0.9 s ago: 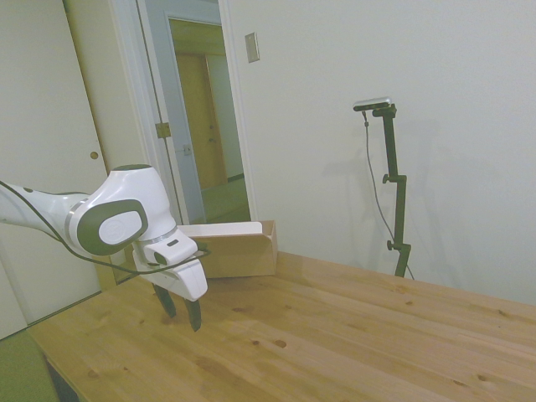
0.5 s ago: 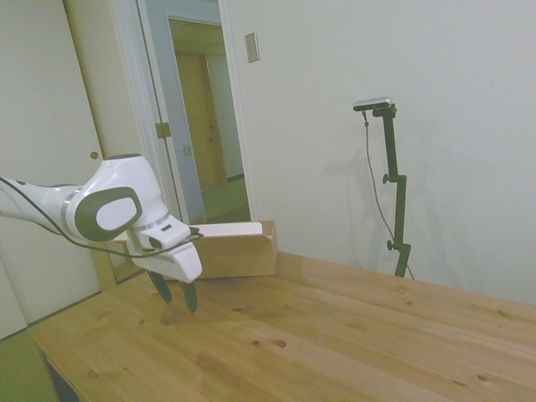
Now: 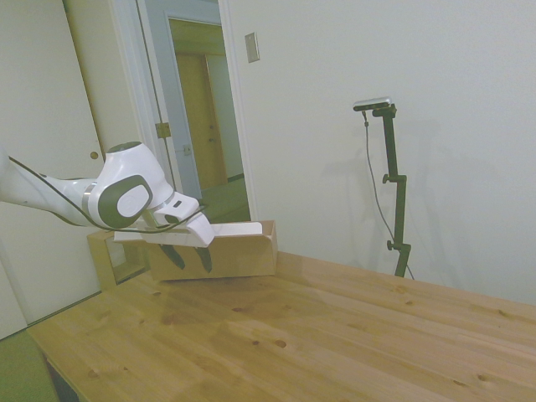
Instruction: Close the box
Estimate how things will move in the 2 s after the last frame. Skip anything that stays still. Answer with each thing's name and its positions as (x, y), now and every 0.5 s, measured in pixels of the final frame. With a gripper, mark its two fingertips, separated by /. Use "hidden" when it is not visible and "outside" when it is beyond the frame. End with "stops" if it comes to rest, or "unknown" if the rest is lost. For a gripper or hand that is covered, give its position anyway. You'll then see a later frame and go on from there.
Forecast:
brown cardboard box: (206, 250) (205, 248) (205, 234) (210, 242) (214, 246)
gripper: (208, 271)/(184, 268) (231, 251)/(206, 252) (241, 210)/(217, 214) (248, 195)/(227, 201) (249, 231)/(226, 234)

